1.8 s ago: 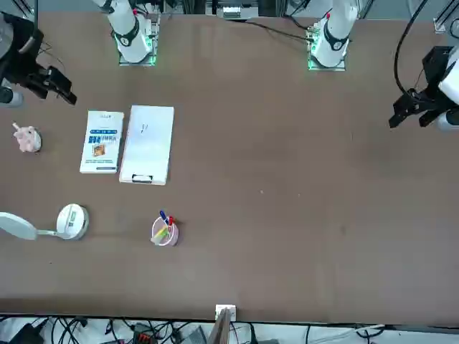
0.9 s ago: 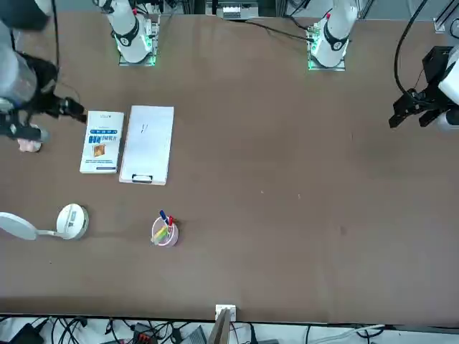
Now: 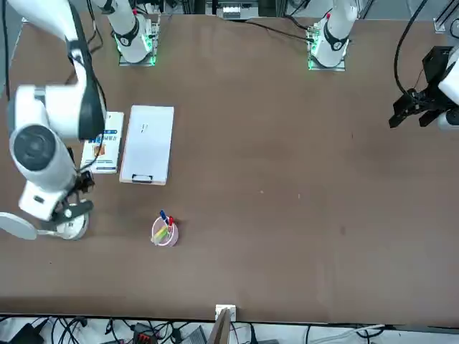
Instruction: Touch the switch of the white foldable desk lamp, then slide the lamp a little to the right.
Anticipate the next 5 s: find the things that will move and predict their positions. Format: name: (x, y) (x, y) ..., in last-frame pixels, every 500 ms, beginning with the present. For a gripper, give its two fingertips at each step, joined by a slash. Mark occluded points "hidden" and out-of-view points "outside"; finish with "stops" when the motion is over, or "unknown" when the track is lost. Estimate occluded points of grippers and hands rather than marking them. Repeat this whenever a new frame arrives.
left gripper: (90, 188)/(69, 183) (87, 208)/(65, 201) (85, 212)/(64, 210) (83, 214)/(66, 219) (82, 214)/(69, 223) (82, 214)/(71, 224) (83, 213)/(72, 219) (85, 212)/(74, 213) (87, 211)/(75, 207) (86, 212)/(76, 209) (84, 213)/(77, 210)

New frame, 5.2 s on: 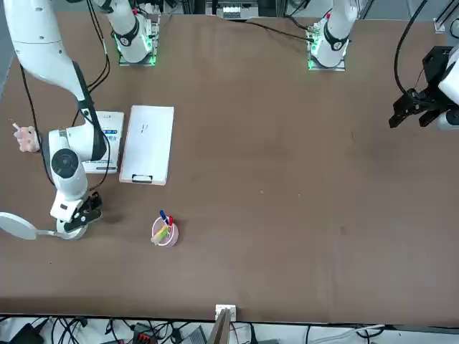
left gripper: (83, 214)/(77, 211) (81, 214)/(77, 212) (82, 215)/(78, 213) (82, 215)/(78, 213) (82, 216)/(78, 214) (82, 216)/(78, 214) (82, 216)/(78, 214) (82, 215)/(78, 213) (82, 214)/(76, 212) (81, 212)/(72, 214) (80, 210)/(70, 219)

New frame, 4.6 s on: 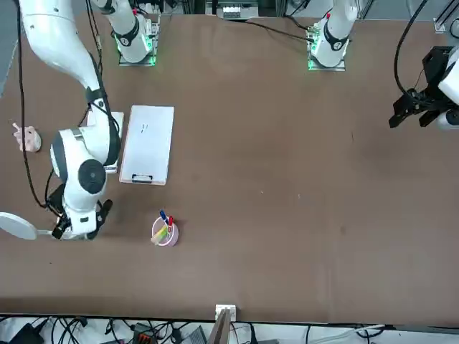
white foldable desk lamp: (45, 224) (45, 224) (45, 224) (45, 224) (45, 224) (45, 224) (45, 224) (45, 224) (45, 223) (45, 221) (43, 214)
left gripper: (81, 211)/(70, 214) (79, 209)/(70, 221) (77, 206)/(70, 227) (77, 205)/(70, 232) (76, 204)/(70, 237) (76, 203)/(70, 239) (75, 203)/(70, 239) (75, 204)/(70, 239) (76, 204)/(70, 239) (78, 205)/(70, 238) (80, 203)/(65, 232)

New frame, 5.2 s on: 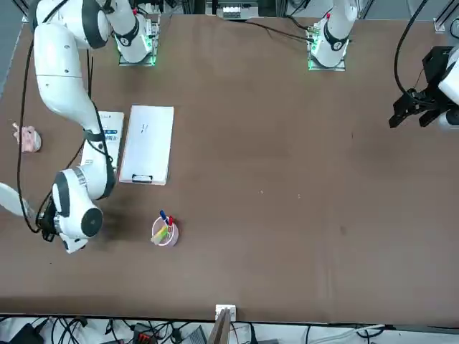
white foldable desk lamp: (42, 208) (42, 199) (42, 190) (42, 184) (42, 181) (42, 179) (42, 179) (42, 179) (43, 184) stops
left gripper: (82, 200)/(60, 226) (82, 193)/(56, 214) (81, 191)/(53, 205) (80, 188)/(50, 199) (80, 187)/(49, 196) (80, 186)/(49, 195) stops

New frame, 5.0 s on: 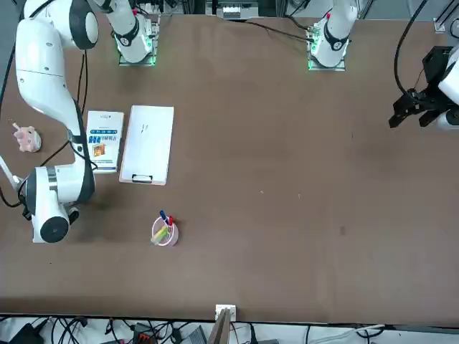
left gripper: (83, 186)/(46, 195) (84, 187)/(47, 196) (86, 188)/(48, 197) (88, 190)/(52, 196) (90, 184)/(56, 181) (92, 162)/(61, 158) (94, 137)/(65, 135) (95, 111)/(66, 111) (89, 91)/(60, 101) (81, 93)/(51, 98) (81, 97)/(50, 99)

